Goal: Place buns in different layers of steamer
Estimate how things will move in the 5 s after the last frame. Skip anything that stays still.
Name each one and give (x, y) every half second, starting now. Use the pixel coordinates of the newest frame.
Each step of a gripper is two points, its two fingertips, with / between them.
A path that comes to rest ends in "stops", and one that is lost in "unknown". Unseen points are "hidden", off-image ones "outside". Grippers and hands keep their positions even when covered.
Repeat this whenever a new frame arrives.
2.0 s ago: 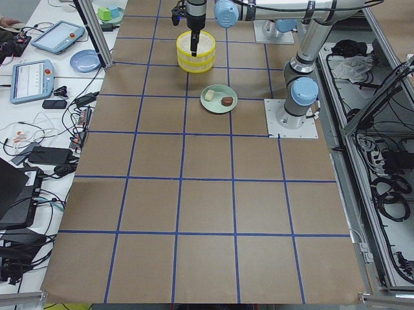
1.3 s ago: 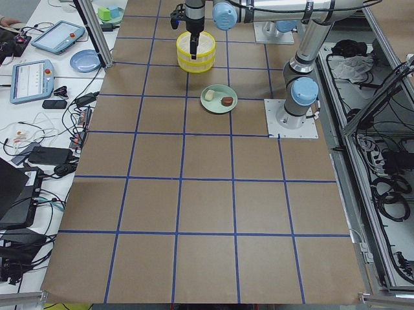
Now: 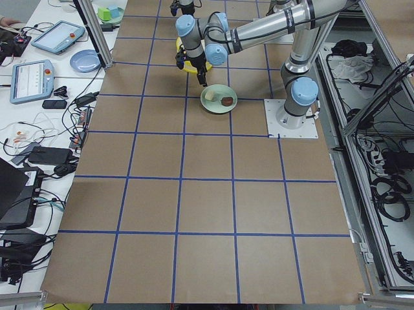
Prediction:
white bun: (210, 95) (210, 95) (210, 95) (208, 94) (203, 87) (196, 76) (188, 60) (189, 57) (192, 56) stops
yellow steamer layer: (196, 47) (195, 46) (193, 45) (192, 43) (193, 38) hidden hidden hidden hidden hidden hidden
left gripper: (205, 87)/(205, 82) (207, 91)/(207, 86) (208, 96)/(208, 90) (209, 98)/(209, 92) (204, 89)/(204, 84) (197, 76)/(198, 72) (189, 60)/(190, 56) (189, 54)/(190, 51) (190, 50)/(192, 47) (190, 51)/(191, 47) (185, 60)/(186, 56)

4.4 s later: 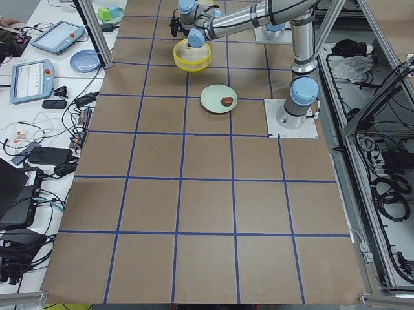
brown bun: (227, 101) (227, 101) (227, 101) (227, 101) (227, 101) (227, 101) (227, 101) (227, 101) (227, 101) (215, 88) (201, 73)
left gripper: (191, 48)/(193, 45) (186, 57)/(187, 53) (181, 67)/(182, 62) (184, 77)/(185, 72) (197, 87)/(198, 82) (210, 97)/(210, 92) (219, 104)/(219, 99) (222, 104)/(222, 99) (225, 105)/(225, 99) (214, 91)/(214, 86) (200, 75)/(201, 71)

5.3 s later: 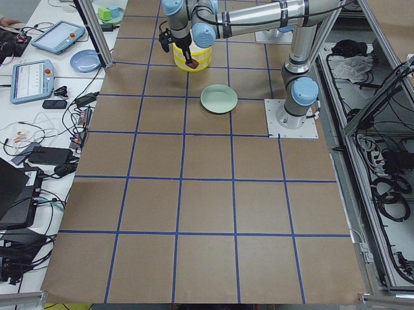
brown bun: (192, 63) (189, 48) (186, 39) (185, 42) (184, 45) stops
left gripper: (190, 65)/(192, 61) (187, 51)/(189, 47) (184, 43)/(186, 38) (183, 47)/(184, 42) (181, 51)/(182, 46) (181, 54)/(182, 49) (189, 52)/(190, 47) (197, 47)/(198, 43) stops

